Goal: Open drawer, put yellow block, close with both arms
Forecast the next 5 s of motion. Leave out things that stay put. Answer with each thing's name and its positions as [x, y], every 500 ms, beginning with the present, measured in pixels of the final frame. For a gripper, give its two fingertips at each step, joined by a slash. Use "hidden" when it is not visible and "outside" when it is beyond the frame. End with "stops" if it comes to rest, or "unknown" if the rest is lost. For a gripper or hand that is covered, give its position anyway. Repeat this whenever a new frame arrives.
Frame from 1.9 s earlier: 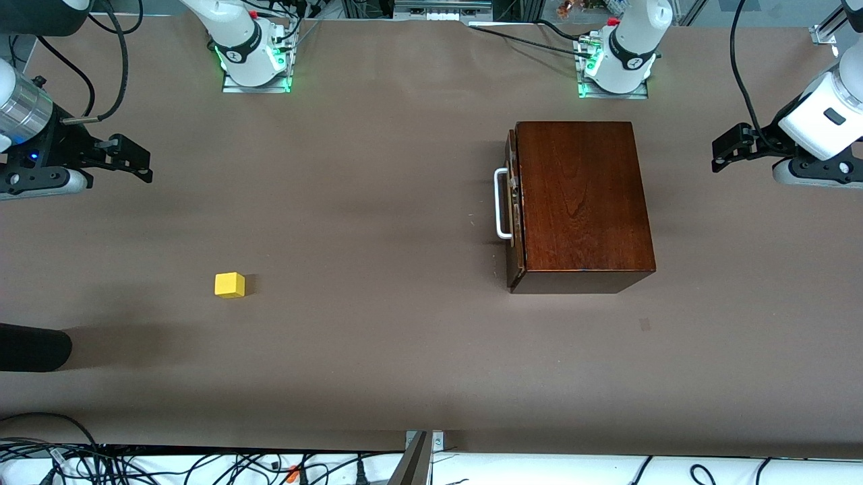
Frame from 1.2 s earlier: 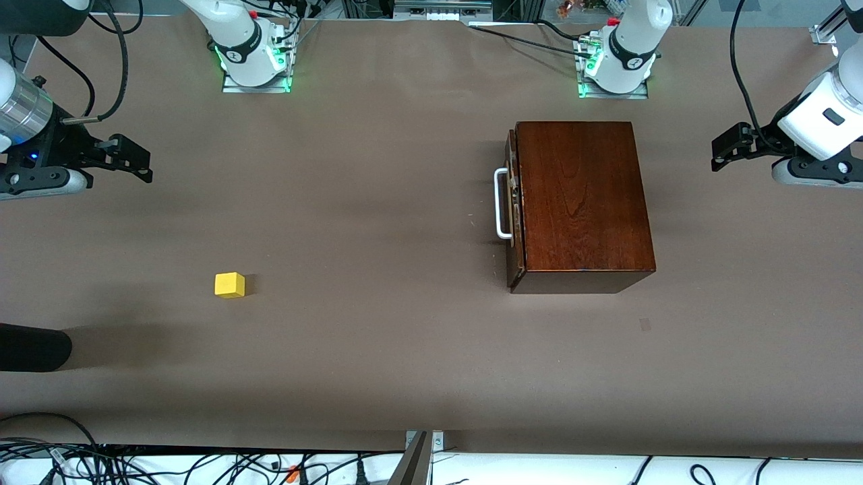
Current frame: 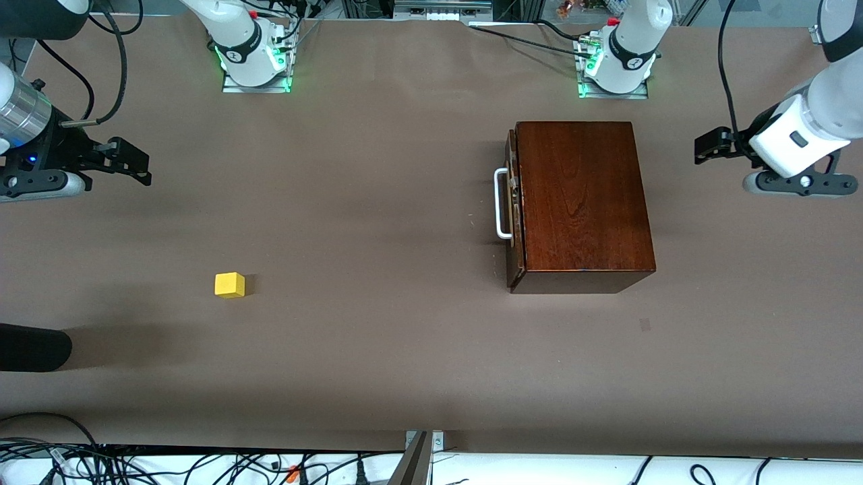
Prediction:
robot's left gripper: [697, 158]/[750, 161] [641, 157]/[690, 161] [539, 180]/[585, 183] [463, 179]/[505, 182] [458, 196]/[496, 198] [462, 204]/[500, 206] [464, 208]/[501, 206] [466, 208]/[504, 206] [463, 211]/[499, 209] [462, 213]/[499, 210] [456, 216]/[493, 213]
robot's right gripper: [92, 186]/[147, 181] [92, 187]/[146, 182] [91, 188]/[146, 183] [88, 193]/[143, 189] [98, 205]/[152, 200] [99, 215]/[151, 211] [118, 234]/[167, 230] [161, 265]/[202, 262] [188, 282]/[225, 280] [201, 288]/[237, 286] [206, 289]/[238, 288]

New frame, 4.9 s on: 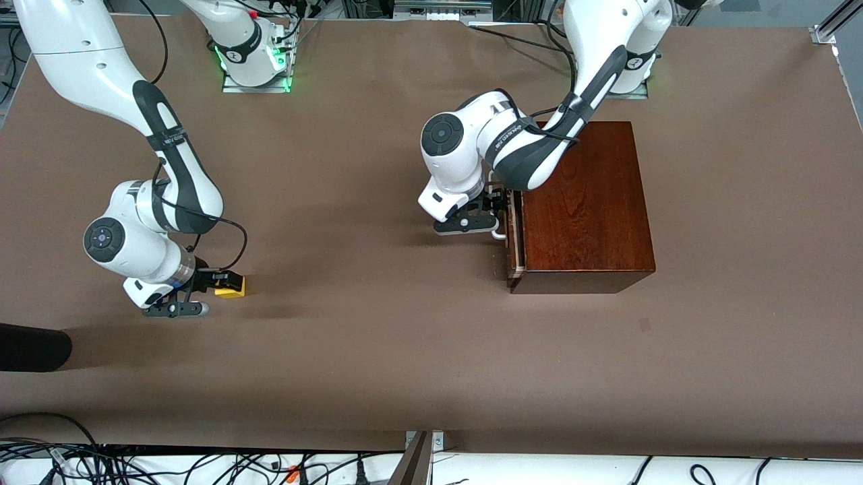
yellow block: [229, 284] [229, 284] [229, 284] [229, 284] [229, 284] [222, 282] [210, 279] [198, 276] [187, 263] [199, 250] [287, 222]
wooden drawer with white handle: [565, 205] [558, 205] [551, 205] [544, 205] [538, 205] stops
robot's left gripper: [456, 216]/[493, 213] [447, 215]/[484, 213] [440, 215]/[478, 212] [434, 213]/[471, 211] [430, 213]/[467, 210] [428, 212]/[466, 210] [429, 212]/[466, 208] [426, 198]/[463, 194] [435, 190]/[475, 186] [519, 198]/[570, 197] [632, 206]/[686, 212]
robot's right gripper: [205, 289]/[237, 288] [210, 287]/[239, 286] [212, 284]/[241, 283] [213, 284]/[240, 283] [212, 285]/[240, 284] [215, 286]/[238, 285] [216, 286]/[237, 286] [192, 283]/[214, 281] [168, 257]/[193, 255] [175, 253]/[201, 249] [265, 229]/[290, 217]

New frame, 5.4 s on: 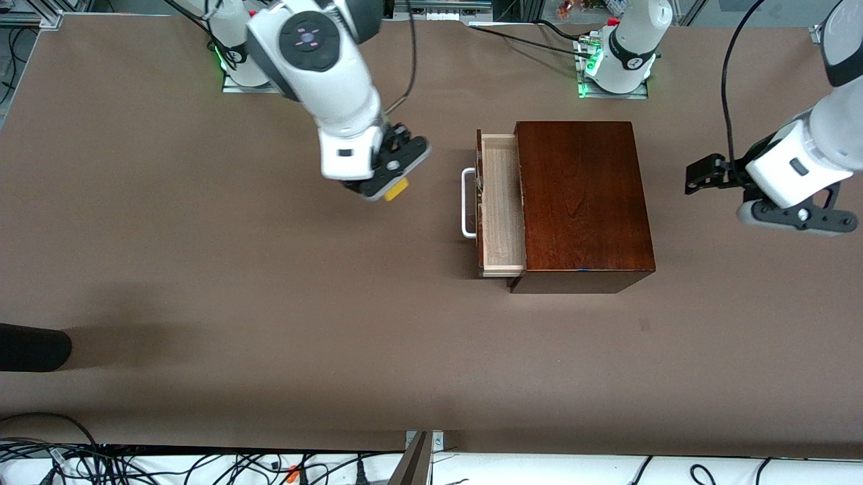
yellow block: [392, 186] [468, 160] [495, 159] [496, 169] [497, 180] [498, 186] stops
robot's left gripper: [689, 189]/[743, 196] [699, 179]/[753, 184] [698, 178]/[751, 183] [700, 177]/[753, 182] [699, 175]/[752, 181] [700, 174]/[753, 180] [699, 174]/[752, 179] [698, 172]/[751, 178] [695, 170]/[748, 176] [626, 148]/[675, 163] [499, 147]/[536, 177]
robot's right gripper: [376, 189]/[397, 172] [458, 168]/[471, 149] [492, 169]/[500, 151] [499, 185]/[504, 167] [496, 192]/[498, 173] [496, 195]/[497, 176] [495, 197]/[495, 178] [490, 200]/[491, 168] [426, 190]/[446, 155] [249, 224]/[299, 190] [109, 203]/[165, 184]

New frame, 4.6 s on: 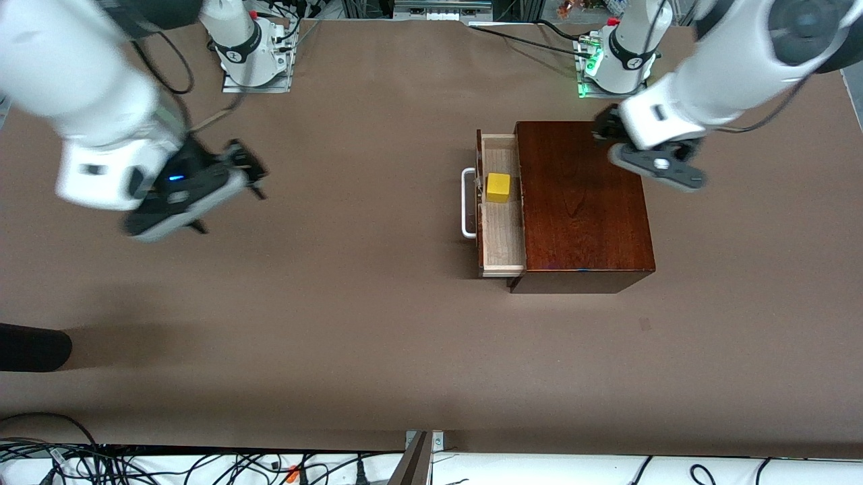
wooden drawer with white handle: [535, 205] [535, 205] [535, 205] [535, 205] [554, 205] [568, 205] stops
robot's left gripper: [599, 143]/[646, 161] [478, 150]/[512, 182] [425, 160]/[433, 199] [438, 173]/[433, 209] [470, 180]/[468, 217] [493, 184]/[492, 221] [496, 187]/[496, 224] [505, 178]/[524, 217] [621, 162]/[660, 198] [710, 170]/[765, 187] [708, 169]/[762, 173]
robot's right gripper: [209, 227]/[262, 196] [107, 197]/[162, 178] [117, 182]/[168, 170] [120, 181]/[171, 173] [97, 180]/[152, 173] [105, 170]/[159, 163] stops

